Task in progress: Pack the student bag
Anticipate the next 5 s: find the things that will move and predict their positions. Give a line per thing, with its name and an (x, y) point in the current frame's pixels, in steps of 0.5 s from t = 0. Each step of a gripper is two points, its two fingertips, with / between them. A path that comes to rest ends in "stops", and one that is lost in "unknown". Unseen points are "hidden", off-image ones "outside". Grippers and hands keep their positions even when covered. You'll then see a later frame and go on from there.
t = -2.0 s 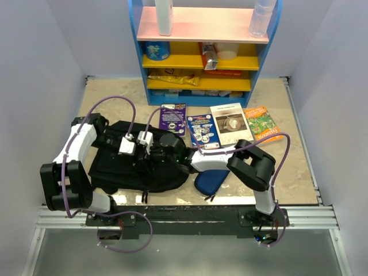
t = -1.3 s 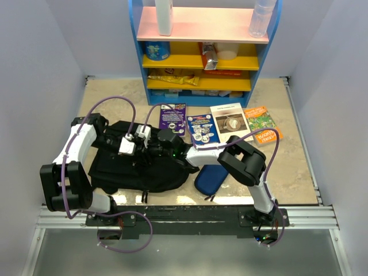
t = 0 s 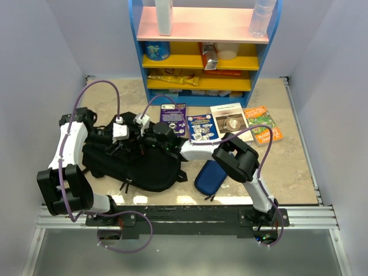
left gripper: (123, 150)/(111, 155) (124, 153)/(110, 157) (124, 156)/(109, 159) (115, 148)/(101, 153) (117, 152)/(103, 157) (120, 153)/(104, 157) (119, 154)/(104, 158) (116, 153)/(102, 158) (114, 153)/(100, 158) (113, 154)/(100, 159) (113, 151)/(99, 155)
right gripper: (140, 151)/(143, 154) (139, 150)/(142, 153) (139, 149)/(141, 151) (139, 147)/(142, 150) (139, 147)/(142, 150) (137, 148)/(140, 151) (134, 149)/(138, 151) (133, 149)/(137, 151) (134, 141)/(138, 143) (137, 125)/(141, 128) (142, 125)/(146, 129)

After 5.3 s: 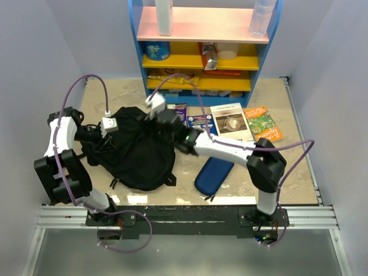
black backpack: (131, 149) (132, 148) (133, 149) (134, 151) (134, 152) (134, 149) (135, 147) (137, 147) stops
left gripper: (113, 148)/(98, 152) (113, 154)/(98, 156) (115, 157)/(99, 158) (117, 158)/(101, 160) (123, 160)/(106, 160) (128, 167)/(112, 167) (131, 175)/(117, 175) (132, 175)/(120, 175) (133, 171)/(121, 171) (133, 169)/(121, 170) (136, 169)/(121, 169)
right gripper: (145, 129)/(151, 133) (132, 176)/(139, 184) (146, 171)/(153, 178) (148, 169)/(154, 177) (148, 178)/(155, 187) (154, 177)/(159, 184) (160, 171)/(163, 176) (161, 169)/(164, 175) (161, 167)/(163, 176) (148, 180)/(153, 184) (146, 182)/(154, 188)

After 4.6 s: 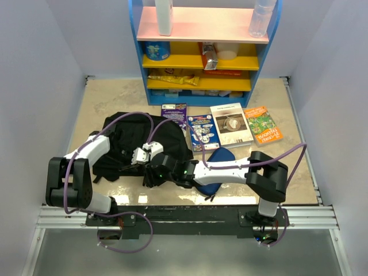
black backpack: (139, 146) (140, 146) (141, 146) (141, 146) (141, 146) (141, 146) (141, 146) (137, 147) (132, 147) stops
left gripper: (133, 169)/(121, 170) (136, 168)/(122, 168) (139, 168)/(122, 167) (139, 168)/(122, 167) (139, 168)/(122, 167) (140, 169)/(122, 168) (139, 169)/(122, 169) (132, 170)/(115, 170) (128, 167)/(111, 168) (141, 173)/(125, 173) (153, 180)/(139, 179)
right gripper: (144, 183)/(150, 186) (147, 181)/(155, 189) (149, 180)/(159, 190) (148, 179)/(159, 187) (148, 179)/(158, 186) (155, 177)/(163, 184) (164, 174)/(170, 179) (173, 169)/(177, 174) (173, 170)/(176, 175) stops

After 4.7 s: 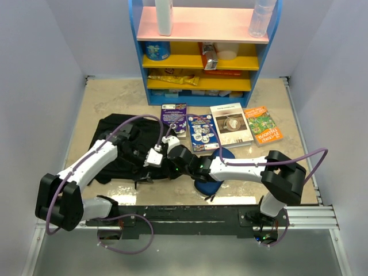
black backpack: (131, 148) (131, 148) (131, 148) (131, 149) (130, 149) (130, 150) (132, 150) (136, 150) (140, 160) (144, 160) (144, 160)
left gripper: (151, 181)/(136, 180) (155, 178)/(141, 179) (159, 176)/(145, 178) (156, 173)/(144, 175) (151, 174)/(142, 172) (151, 173)/(143, 173) (147, 178)/(140, 182) (151, 175)/(142, 178) (155, 178)/(140, 175) (172, 177)/(156, 176) (178, 181)/(163, 180)
right gripper: (169, 174)/(173, 178) (173, 172)/(177, 176) (178, 170)/(181, 174) (179, 167)/(183, 171) (179, 161)/(182, 165) (177, 156)/(181, 160) (180, 143)/(183, 146) (186, 142)/(189, 145) (186, 157)/(190, 160) (187, 159)/(190, 163) (187, 160)/(190, 164)

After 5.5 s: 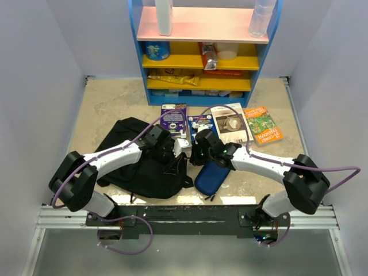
black backpack: (144, 160) (143, 160) (140, 160) (139, 157) (138, 153) (138, 153) (139, 152) (139, 153) stops
left gripper: (177, 173)/(165, 173) (176, 175)/(163, 174) (175, 176)/(161, 175) (175, 169)/(162, 168) (175, 162)/(163, 162) (174, 154)/(160, 155) (172, 150)/(158, 153) (169, 156)/(154, 161) (167, 160)/(151, 168) (169, 155)/(152, 164) (170, 151)/(154, 160)
right gripper: (190, 160)/(193, 164) (187, 145)/(191, 149) (177, 128)/(181, 131) (172, 123)/(176, 125) (166, 118)/(170, 120) (171, 120)/(175, 123) (176, 124)/(180, 127) (181, 134)/(184, 137) (185, 143)/(188, 147) (185, 152)/(189, 156) (185, 160)/(189, 164)

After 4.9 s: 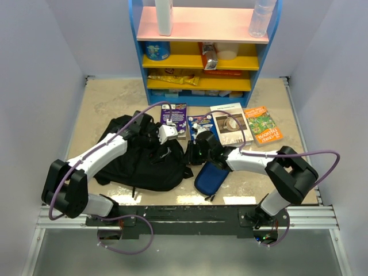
left gripper: (170, 152)/(154, 161) (171, 148)/(157, 159) (171, 155)/(158, 159) (168, 151)/(156, 153) (166, 143)/(154, 146) (163, 135)/(152, 139) (160, 127)/(150, 132) (160, 125)/(150, 131) (161, 130)/(150, 138) (155, 144)/(143, 152) (149, 146)/(140, 152)
right gripper: (186, 160)/(189, 164) (184, 161)/(187, 165) (177, 164)/(182, 168) (176, 163)/(181, 168) (175, 159)/(179, 165) (173, 156)/(177, 162) (172, 152)/(175, 160) (171, 155)/(174, 165) (167, 153)/(170, 161) (159, 142)/(163, 146) (159, 139)/(163, 143)

